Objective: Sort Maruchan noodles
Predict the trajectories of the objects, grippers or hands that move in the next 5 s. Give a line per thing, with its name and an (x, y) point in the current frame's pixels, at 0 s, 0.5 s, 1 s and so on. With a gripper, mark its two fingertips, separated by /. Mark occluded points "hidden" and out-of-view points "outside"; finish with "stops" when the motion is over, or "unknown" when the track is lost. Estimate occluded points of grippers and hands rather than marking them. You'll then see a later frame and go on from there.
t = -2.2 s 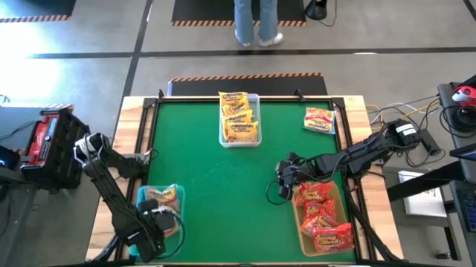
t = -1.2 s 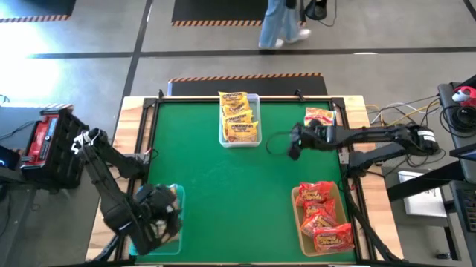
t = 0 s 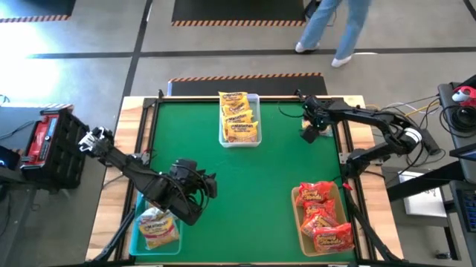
white and yellow Maruchan noodle packet: (318, 122) (300, 139) (299, 138) (297, 139) (277, 149) (267, 153) (264, 155) (262, 161) (260, 170) (258, 179) (256, 179)
robot's left gripper: (207, 170)/(216, 173) (207, 170)/(216, 173) (207, 171)/(216, 174) (210, 173)/(219, 177) (211, 172)/(219, 177) (211, 172)/(219, 177) (211, 172)/(219, 177) (211, 172)/(220, 177) (215, 175)/(224, 180) (228, 188)/(236, 195) (236, 186)/(245, 190)
robot's right gripper: (312, 133)/(316, 129) (281, 137)/(283, 137) (300, 132)/(302, 127) (306, 145)/(308, 140) (288, 156)/(290, 152) (268, 170)/(269, 165) (270, 155)/(273, 150) (257, 183)/(258, 178) (261, 192)/(261, 186) stops

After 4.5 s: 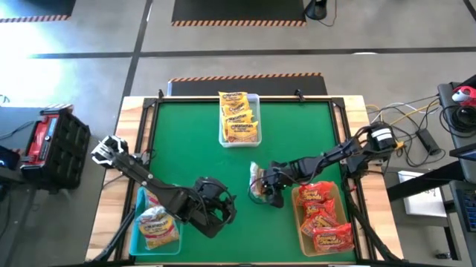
white and yellow Maruchan noodle packet: (258, 179) (256, 179) (253, 179) (253, 179) (253, 179) (253, 179) (252, 182) (251, 186) (229, 198) (192, 217) (160, 232)
robot's left gripper: (228, 188)/(236, 195) (236, 186)/(245, 190) (246, 184)/(254, 186) (241, 179)/(250, 181) (241, 175)/(249, 177) (246, 181)/(254, 182) (249, 180)/(254, 181) (248, 184)/(252, 185) (238, 192)/(241, 194) (188, 222)/(189, 227) (149, 232)/(150, 238)

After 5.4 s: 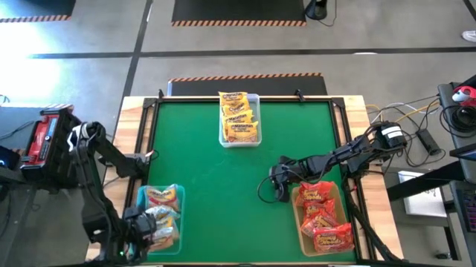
robot's left gripper: (153, 238)/(153, 244) (154, 234)/(155, 242) (153, 229)/(153, 238) (162, 210)/(164, 219) (171, 192)/(174, 200) (174, 186)/(178, 194) (177, 182)/(181, 189) stops
robot's right gripper: (270, 185)/(270, 179) (269, 184)/(270, 178) (267, 184)/(268, 178) (277, 165)/(278, 159) (289, 157)/(290, 150) (295, 150)/(297, 144) (291, 139)/(294, 134) (292, 139)/(294, 135) (294, 134)/(297, 130) stops

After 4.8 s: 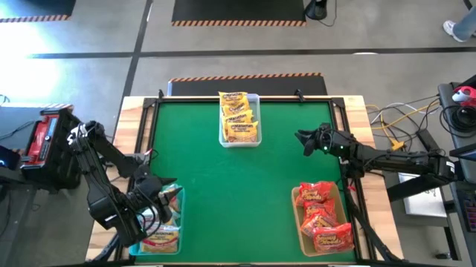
robot's left gripper: (178, 180)/(183, 187) (181, 173)/(186, 180) (180, 143)/(187, 148) (181, 131)/(187, 135) (183, 120)/(187, 122) (185, 119)/(188, 123) (182, 123)/(184, 126) stops

